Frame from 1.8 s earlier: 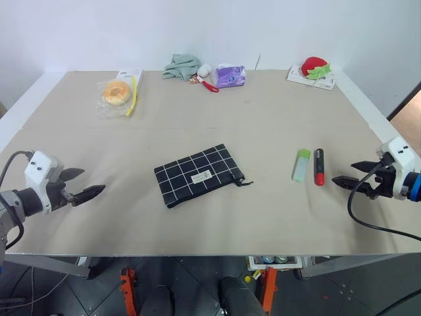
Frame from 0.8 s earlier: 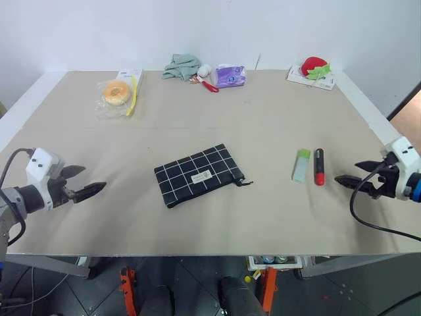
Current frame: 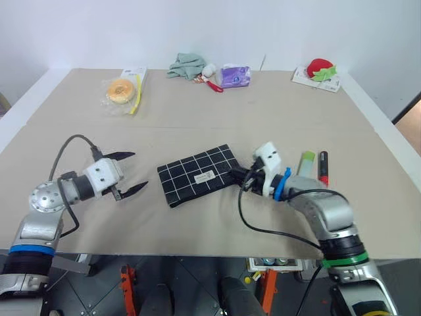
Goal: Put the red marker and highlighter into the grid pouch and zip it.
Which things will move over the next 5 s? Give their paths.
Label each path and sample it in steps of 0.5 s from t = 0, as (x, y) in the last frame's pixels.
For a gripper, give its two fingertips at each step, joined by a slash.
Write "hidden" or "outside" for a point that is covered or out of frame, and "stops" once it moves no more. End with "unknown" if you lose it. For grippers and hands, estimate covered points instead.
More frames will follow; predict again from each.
black grid pouch: (202, 175) (203, 177) (203, 177) (203, 175) (202, 171) (204, 169) (205, 169) (207, 171) (209, 171) (210, 170) (212, 168)
red and black marker: (324, 170) (321, 172) (320, 174) (322, 174) (325, 175) (328, 176) (329, 176) stops
green highlighter: (306, 168) (304, 171) (303, 172) (304, 173) (307, 174) (310, 174) stops
left gripper: (136, 153)/(149, 181) (159, 186)/(166, 176) (178, 195)/(183, 175) (188, 189)/(191, 180) (190, 184)/(192, 181) (193, 183)/(195, 180) (194, 183)/(196, 180) (196, 183)/(198, 179) (196, 182)/(198, 179) (198, 182)/(200, 179) (200, 182)/(202, 179)
right gripper: (228, 172)/(231, 169) (227, 177)/(230, 174) (227, 178)/(230, 176) (228, 179)/(231, 176) (237, 176)/(252, 169) (236, 182)/(254, 172) (241, 181)/(247, 177) (228, 189)/(231, 186) (222, 191)/(226, 188) (252, 168)/(266, 165) (281, 144)/(306, 143)

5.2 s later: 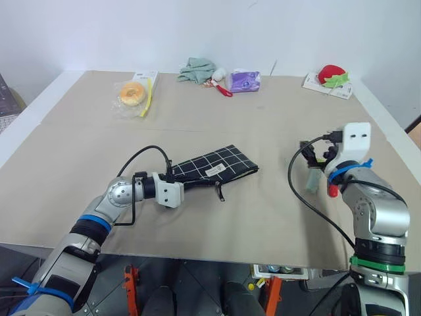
black grid pouch: (212, 168) (214, 168) (215, 168) (215, 169) (218, 169) (222, 168) (222, 168) (223, 168) (228, 172) (232, 165) (234, 168)
red and black marker: (333, 178) (333, 178) (333, 178) (332, 176) (281, 159) (270, 186) (269, 181) (261, 176) hidden hidden hidden
left gripper: (201, 182)/(202, 179) (201, 183)/(203, 179) (202, 183)/(204, 180) (203, 183)/(204, 180) (205, 183)/(207, 180) (208, 182)/(210, 179) (209, 182)/(211, 179) (210, 183)/(212, 180) (215, 181)/(216, 178) stops
right gripper: (301, 143)/(327, 143) (309, 158)/(334, 158) (318, 174)/(340, 174) (327, 181)/(336, 180) (283, 169)/(288, 163) (275, 192)/(278, 184) (274, 188)/(278, 179) (268, 181)/(272, 172) (232, 182)/(233, 176) (243, 182)/(251, 145) (297, 169)/(318, 163)

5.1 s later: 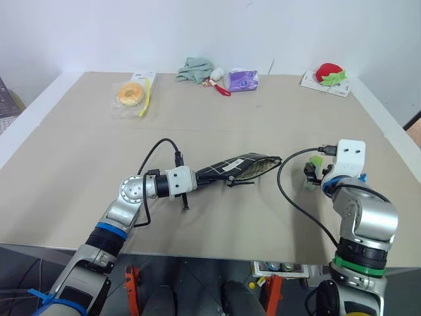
green highlighter: (312, 173) (311, 173) (310, 170) (304, 154) (282, 170) (249, 173) (236, 173) hidden hidden hidden hidden
right gripper: (307, 166)/(331, 167) (296, 175)/(320, 176) (302, 178)/(314, 176) (303, 164)/(311, 155) (286, 179)/(289, 165) (254, 180)/(255, 165) (237, 182)/(239, 153) (243, 185)/(246, 161) (238, 192)/(240, 187) (276, 165)/(278, 162) (302, 161)/(304, 157)

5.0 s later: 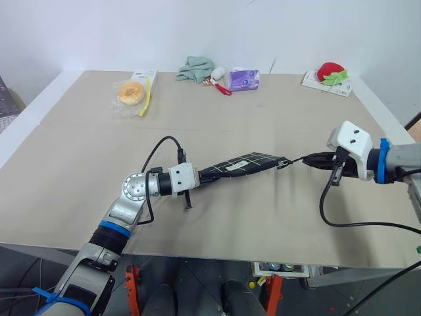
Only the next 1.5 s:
black grid pouch: (239, 167) (234, 173) (230, 178) (230, 178)
left gripper: (220, 176)/(221, 173) (213, 172)/(217, 182) (169, 160)/(182, 183) (116, 155)/(136, 169)
right gripper: (302, 161)/(304, 157) (299, 153)/(314, 137) (300, 167)/(320, 151) (303, 178)/(322, 165)

